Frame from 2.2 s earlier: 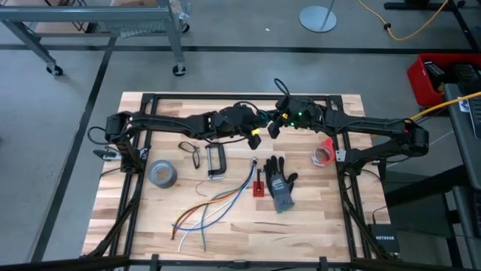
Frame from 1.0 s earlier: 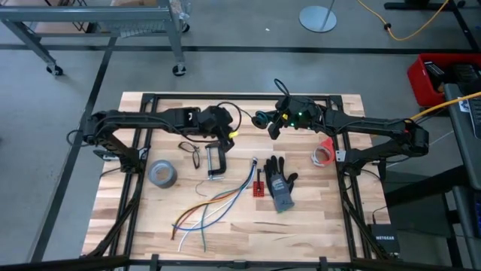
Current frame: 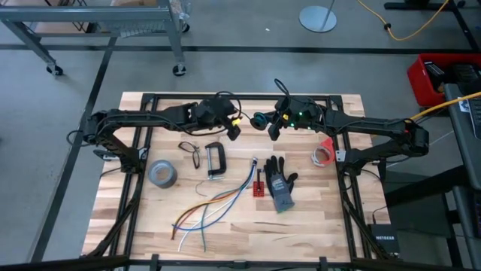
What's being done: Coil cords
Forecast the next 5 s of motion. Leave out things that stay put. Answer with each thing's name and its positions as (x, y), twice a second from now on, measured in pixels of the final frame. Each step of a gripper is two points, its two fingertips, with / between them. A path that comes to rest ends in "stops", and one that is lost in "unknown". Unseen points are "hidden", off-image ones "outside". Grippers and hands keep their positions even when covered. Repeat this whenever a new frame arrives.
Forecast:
black spool of green wire: (259, 121) (258, 121) (257, 121) (257, 120) (257, 120) (254, 119) (251, 117) (249, 117) (248, 114) stops
robot's left gripper: (236, 113)/(241, 119) (240, 108)/(244, 113) (242, 108)/(245, 113) (242, 109)/(245, 113) (245, 109)/(246, 109) (251, 110)/(251, 110) (256, 114)/(256, 114) (257, 116)/(257, 116) (257, 118)/(259, 122) (258, 124)/(260, 127) (258, 129)/(259, 133)
robot's right gripper: (263, 115)/(263, 115) (262, 116)/(262, 116) (261, 115)/(261, 115) (261, 115)/(261, 115) (261, 114)/(261, 114) (259, 111)/(259, 111) (255, 111)/(255, 111) (254, 109)/(254, 109) (254, 109)/(254, 109) (253, 104)/(253, 104) (253, 104)/(253, 104)

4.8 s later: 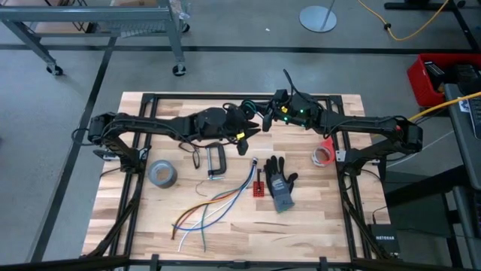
black spool of green wire: (247, 110) (247, 114) (249, 123) (253, 125) (251, 136) (242, 153) stops
robot's left gripper: (259, 125)/(260, 129) (254, 138)/(255, 142) (227, 133)/(228, 134) (202, 126)/(202, 126) (199, 133)/(199, 133) stops
robot's right gripper: (253, 104)/(253, 104) (253, 106)/(253, 106) (252, 117)/(252, 117) (257, 115)/(257, 115) (254, 129)/(254, 129) (243, 145)/(243, 145) (240, 149)/(240, 149) (244, 150)/(244, 150) (244, 148)/(245, 147) (246, 145)/(249, 143) (247, 147)/(251, 144)

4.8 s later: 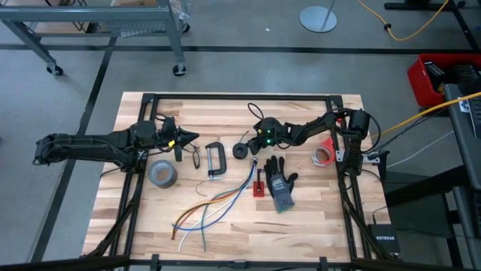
robot's left gripper: (199, 135)/(199, 135) (194, 132)/(194, 132) (173, 129)/(173, 129) (172, 142)/(172, 142) (184, 149)/(184, 149) (184, 153)/(184, 153) stops
robot's right gripper: (247, 146)/(251, 144) (248, 151)/(250, 149) (251, 137)/(251, 133) (269, 122)/(268, 118) (284, 127)/(284, 122) (285, 140)/(285, 135) (286, 142)/(287, 137) (287, 146)/(290, 141) (289, 150)/(292, 145) (289, 149)/(292, 144) (292, 142)/(294, 137)

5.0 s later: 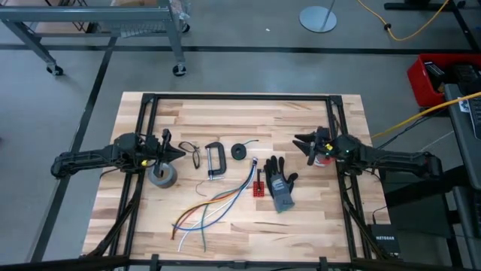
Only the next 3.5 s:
robot's right gripper: (292, 142)/(294, 137) (296, 138)/(297, 133) (299, 136)/(300, 131) stops

